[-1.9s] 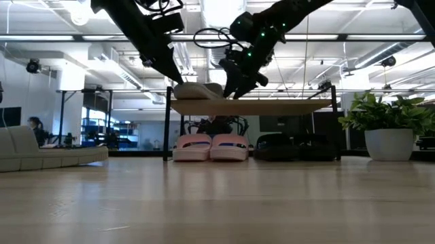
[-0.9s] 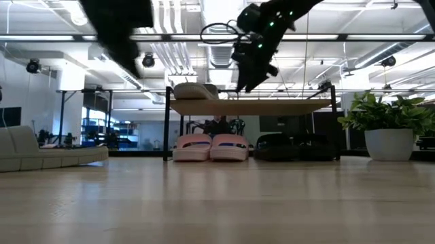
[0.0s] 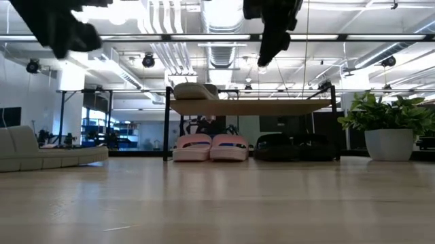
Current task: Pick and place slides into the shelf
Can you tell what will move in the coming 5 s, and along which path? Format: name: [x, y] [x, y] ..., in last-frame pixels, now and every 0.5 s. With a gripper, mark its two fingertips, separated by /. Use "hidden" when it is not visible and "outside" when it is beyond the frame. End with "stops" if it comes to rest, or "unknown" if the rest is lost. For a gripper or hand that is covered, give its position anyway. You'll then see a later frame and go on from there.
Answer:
beige slide sandal: [39, 152] [39, 152] [39, 152] [39, 152] [39, 152] [39, 152] [41, 149] [49, 134] [56, 135] [58, 131] [88, 121]
robot's left gripper: [63, 43]/[50, 31] [28, 86]/[26, 83] [40, 98]/[39, 98] [32, 100]/[31, 99] [126, 29]/[125, 28] [76, 89]/[76, 89] [63, 137]/[63, 137] [87, 142]/[88, 142] [73, 48]/[73, 48] [52, 104]/[52, 104] outside
robot's right gripper: [262, 57]/[263, 66] [265, 40]/[267, 52] [264, 42]/[268, 52] [263, 43]/[268, 53] [250, 36]/[255, 47] [252, 32]/[254, 45] [253, 32]/[255, 45] [264, 38]/[265, 50] [254, 33]/[254, 45] [246, 29]/[247, 41] [247, 29]/[248, 41]

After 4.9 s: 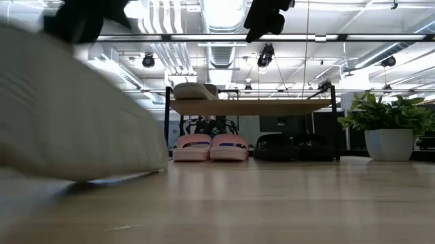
beige slide sandal: [68, 114] [166, 149] [205, 163] [205, 164] [206, 165] [185, 166] [173, 164] [278, 150] [338, 149] [326, 154] [323, 153]
robot's left gripper: [142, 21]/[142, 21] [107, 52]/[107, 52] [60, 88]/[62, 86] [53, 60]/[64, 51] [51, 66]/[58, 57] [48, 77]/[53, 72] [49, 76]/[55, 71] [48, 76]/[54, 67] [48, 81]/[50, 74] [51, 81]/[47, 74] [57, 79]/[55, 72]
robot's right gripper: [247, 29]/[248, 41] [265, 37]/[265, 49] [262, 33]/[258, 55] [201, 26]/[200, 68] [183, 69]/[190, 120] [229, 92]/[232, 137] [205, 142]/[207, 144] [260, 134]/[261, 134] [299, 120]/[300, 121] [309, 153]/[330, 156] [329, 81]/[324, 80]

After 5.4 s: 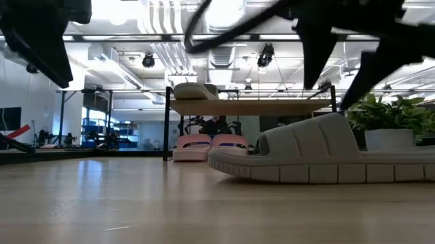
beige slide sandal: [323, 153] [310, 155] [313, 155] [305, 135] [270, 78] [249, 52] [234, 72] [231, 82] stops
robot's left gripper: [68, 75]/[70, 65] [68, 75]/[74, 64] [68, 75]/[72, 64] [65, 75]/[69, 64] [65, 75]/[69, 63] [68, 73]/[73, 59] [70, 71]/[75, 57] [70, 71]/[75, 57] [70, 71]/[75, 57] [71, 71]/[76, 57] [83, 58]/[89, 36]
robot's right gripper: [340, 107]/[310, 89] [303, 124]/[274, 99] [272, 117]/[267, 112] [264, 122]/[264, 121] [268, 62]/[268, 62] [246, 30]/[246, 30] [231, 56]/[231, 56] [237, 64]/[237, 63] [236, 60]/[237, 58] [238, 56]/[245, 51] [237, 54]/[244, 49]

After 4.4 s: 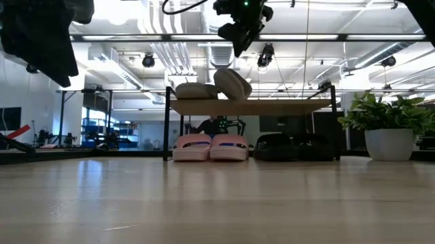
beige slide sandal: [232, 84] [232, 84] [232, 84] [232, 84] [232, 84] [232, 84] [232, 84] [232, 84] [237, 85] [239, 88] [228, 91]
robot's left gripper: [70, 72]/[75, 57] [80, 61]/[87, 40] [102, 30]/outside outside outside outside outside outside outside outside outside
robot's right gripper: [238, 56]/[244, 51] [237, 55]/[244, 49] [243, 55]/[248, 49] [248, 48]/[253, 42] [238, 49]/[241, 43] [246, 49]/[249, 43] [241, 61]/[245, 56] [236, 79]/[242, 73] [242, 87]/[243, 85] [244, 82]/[244, 82] [231, 89]/[232, 89]

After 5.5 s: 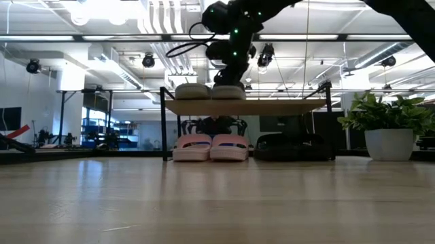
beige slide sandal: [228, 91] [232, 85] [219, 39] [227, 24] [232, 76] [231, 89] [227, 88] [227, 88] [224, 86] [226, 88] [227, 90]
robot's right gripper: [231, 88]/[233, 84] [236, 79]/[238, 76] [223, 43]/[226, 41] [229, 26]/[233, 26] [239, 70]/[242, 68] [236, 82]/[238, 79] [231, 82]/[233, 80] [231, 82]/[232, 80] [226, 85]/[230, 82] [231, 84]/[236, 78] [230, 85]/[235, 80]

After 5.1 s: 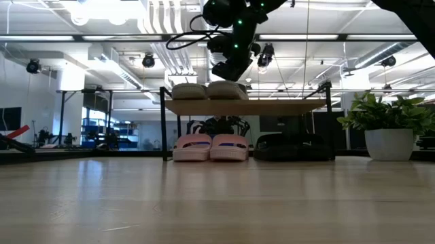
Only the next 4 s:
robot's right gripper: [230, 86]/[235, 81] [229, 84]/[234, 79] [233, 74]/[240, 71] [261, 87]/[261, 87] [252, 108]/[252, 108] [242, 105]/[242, 105] [251, 74]/[251, 74] outside outside

